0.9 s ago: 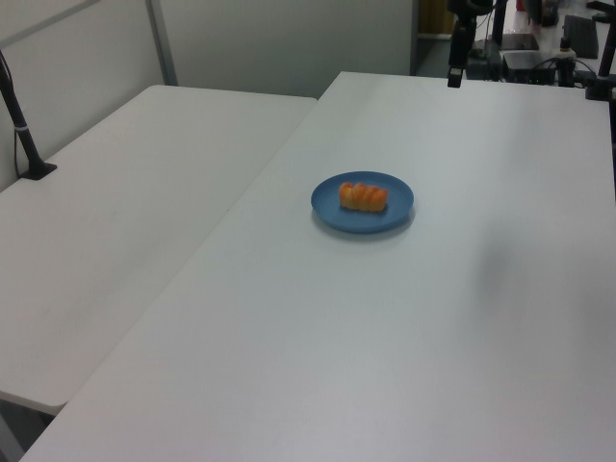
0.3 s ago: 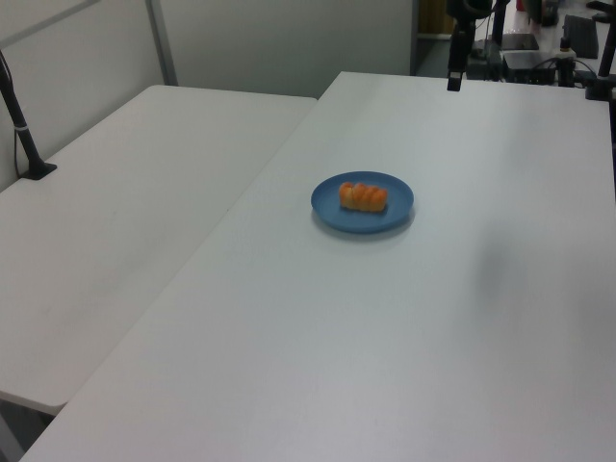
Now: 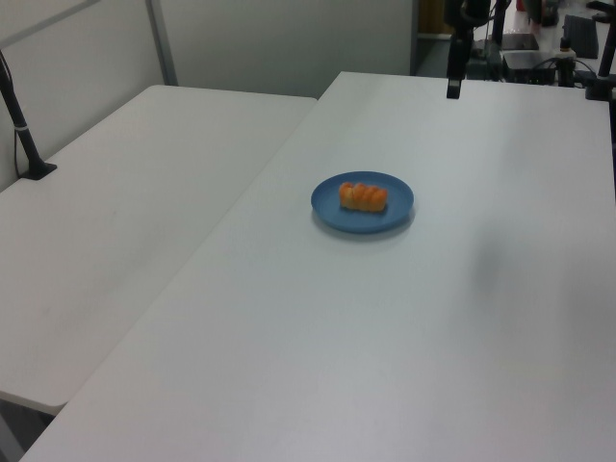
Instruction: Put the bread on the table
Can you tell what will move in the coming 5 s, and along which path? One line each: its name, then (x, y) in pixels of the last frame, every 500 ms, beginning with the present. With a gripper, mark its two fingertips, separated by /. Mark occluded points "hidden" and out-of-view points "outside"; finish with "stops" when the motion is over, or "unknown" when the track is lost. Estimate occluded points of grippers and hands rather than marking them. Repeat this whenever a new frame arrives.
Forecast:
orange bread loaf: (363, 197) (363, 197) (363, 197) (363, 197) (363, 197) (363, 198) (366, 184) (377, 140) (404, 91) (464, 62) (514, 83)
gripper: (457, 81)/(451, 99) (428, 98)/(421, 117) (384, 119)/(373, 139) (368, 158)/(357, 178) (370, 179)/(360, 200) (369, 187)/(361, 206) (366, 196)/(362, 204) (368, 160)/(364, 167) (407, 88)/(403, 94) (466, 60)/(464, 66) (516, 81)/(516, 86)

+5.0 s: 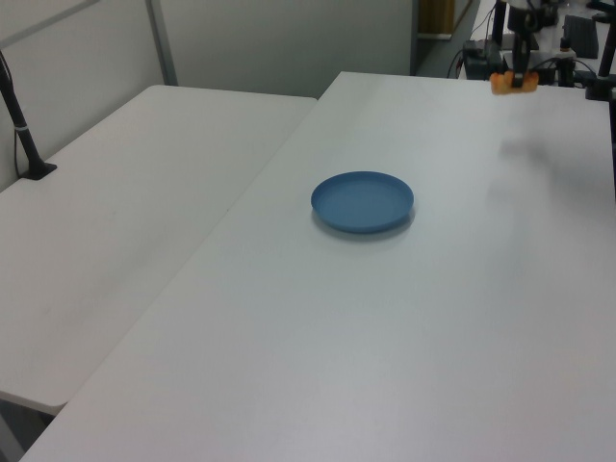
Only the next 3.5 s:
orange bread loaf: (514, 83) (514, 108) (514, 128) stops
gripper: (516, 81)/(516, 86) (518, 109)/(517, 116) (516, 126)/(516, 134) (517, 115)/(515, 131) (511, 73)/(497, 88) (508, 30)/(482, 40) (504, 28)/(481, 40) (493, 50)/(478, 66)

